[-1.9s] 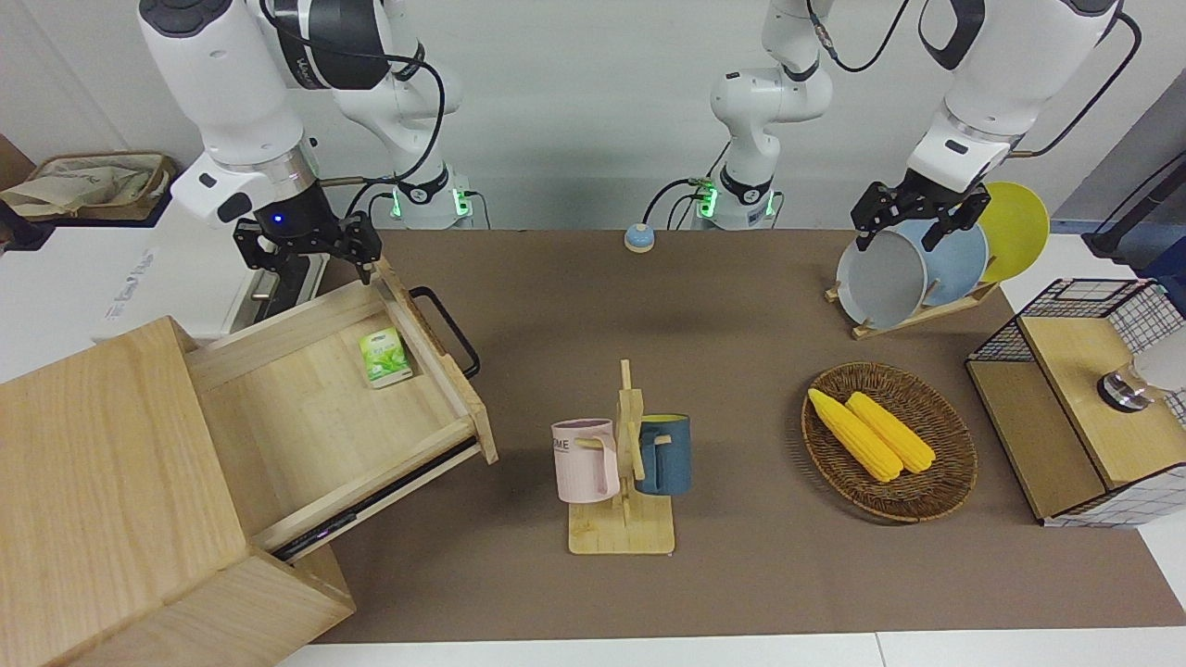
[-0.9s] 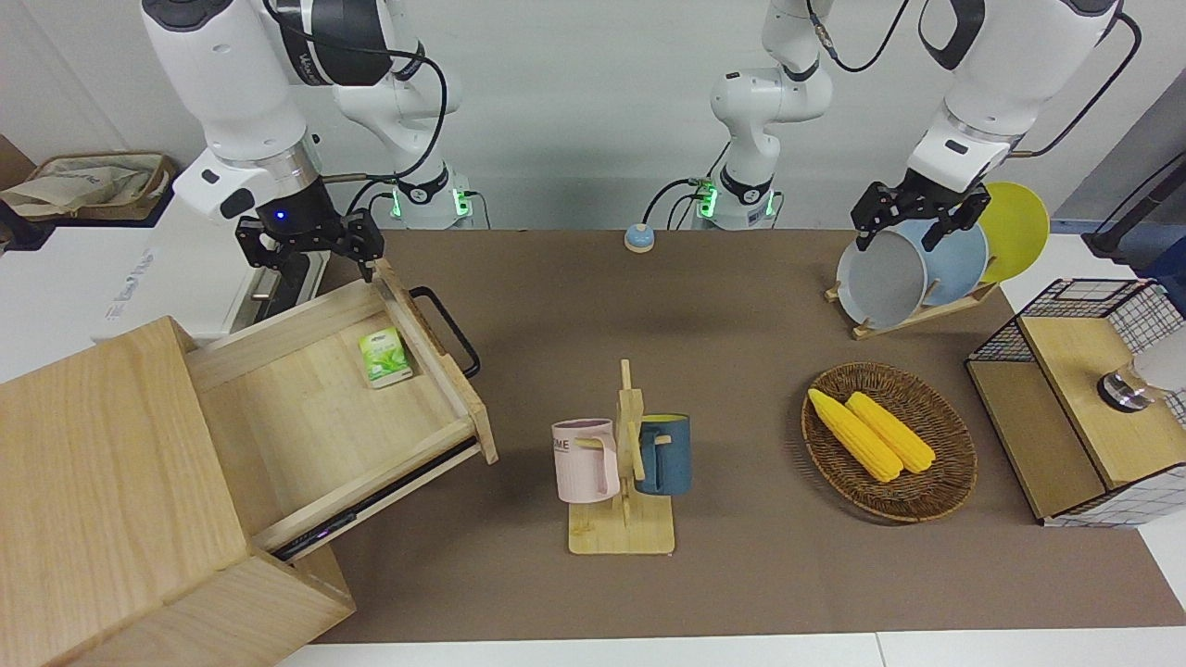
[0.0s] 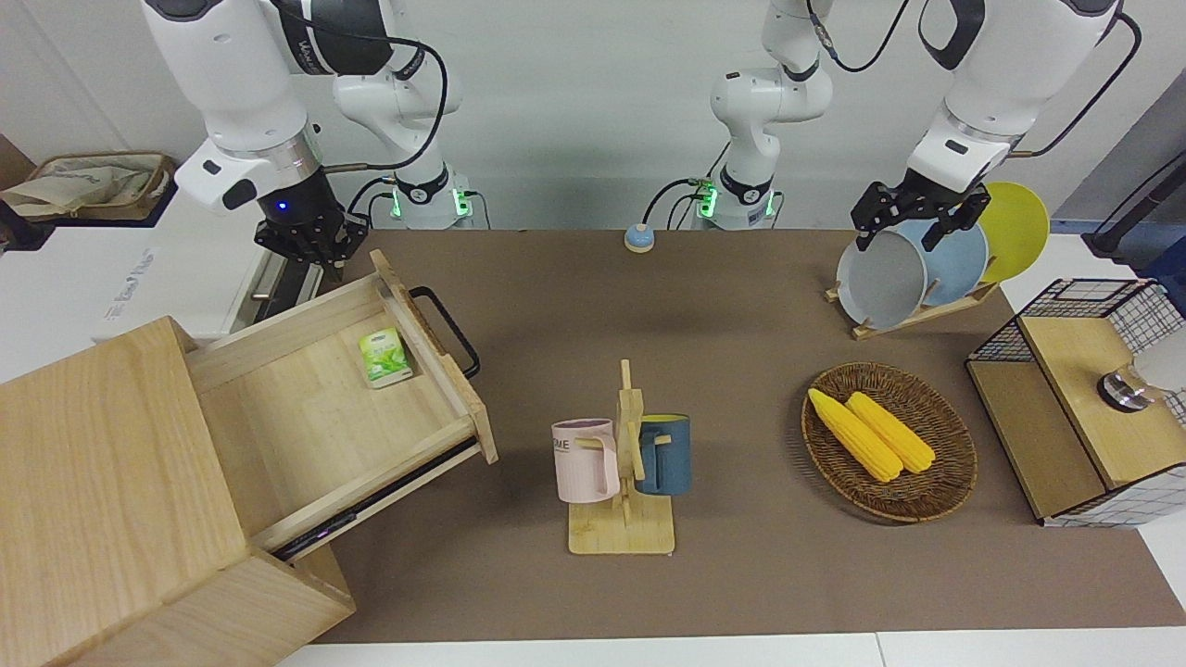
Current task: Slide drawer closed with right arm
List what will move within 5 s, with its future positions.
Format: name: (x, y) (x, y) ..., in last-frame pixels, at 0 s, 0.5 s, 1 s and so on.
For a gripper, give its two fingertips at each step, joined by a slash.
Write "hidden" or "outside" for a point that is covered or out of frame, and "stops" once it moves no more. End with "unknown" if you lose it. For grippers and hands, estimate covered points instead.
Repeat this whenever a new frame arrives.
wooden drawer with black handle: (337, 404) (337, 404) (337, 404) (337, 404) (337, 404) (337, 404) (337, 404) (337, 404) (337, 404) (328, 408) (291, 427)
small green box: (385, 358) (385, 358) (385, 358) (385, 358) (385, 358) (385, 358) (385, 358) (385, 358) (385, 358) (376, 362) (337, 381)
left gripper: (326, 271)/(339, 272) (350, 245)/(361, 247) (374, 220)/(383, 221) (402, 204)/(410, 204) (450, 223)/(457, 223) (492, 257)/(500, 257) (511, 312)/(518, 312) (494, 338)/(502, 338) (472, 367)/(479, 367) (461, 374)/(469, 374) (422, 394)/(430, 394)

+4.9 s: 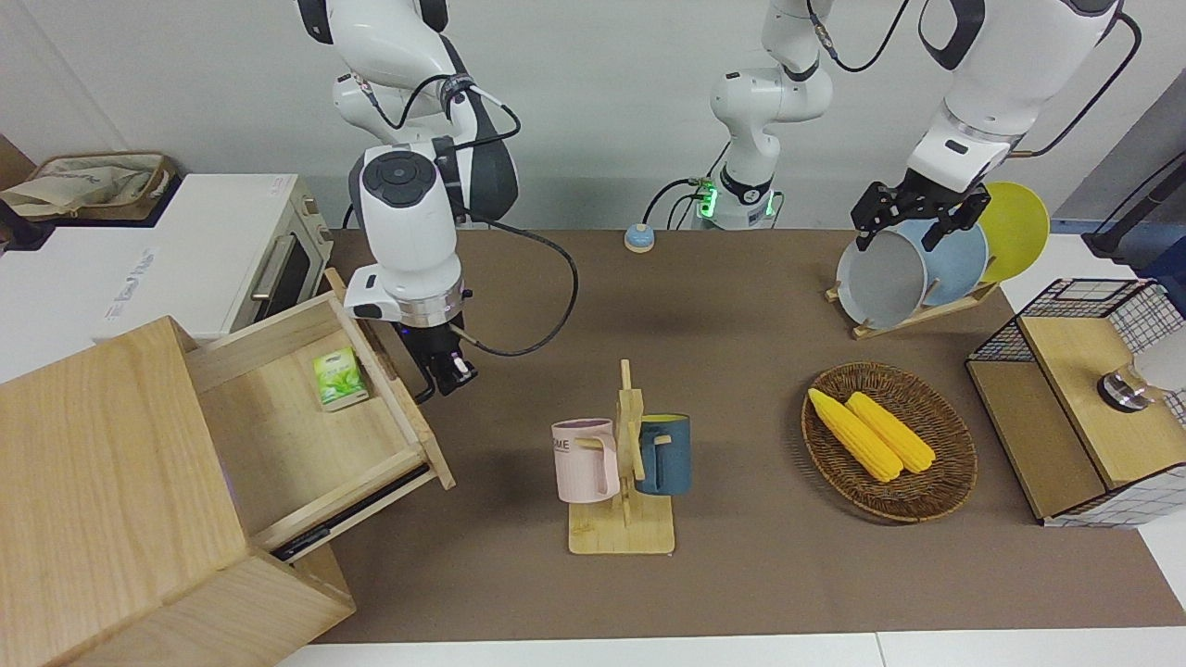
wooden drawer with black handle: (293, 426) (275, 435) (226, 458) (183, 478) (164, 488) (159, 490) (153, 493) stops
small green box: (339, 380) (323, 387) (273, 410) (229, 430) (211, 439) hidden hidden hidden hidden hidden hidden
left gripper: (424, 393)/(432, 393) (406, 402)/(414, 402) (356, 422)/(363, 422) (311, 440)/(318, 440) (292, 447)/(299, 447) (286, 449)/(293, 449) (279, 451)/(287, 451) (310, 437)/(317, 437) (371, 403)/(379, 401) (363, 354)/(371, 353) (354, 305)/(363, 305)

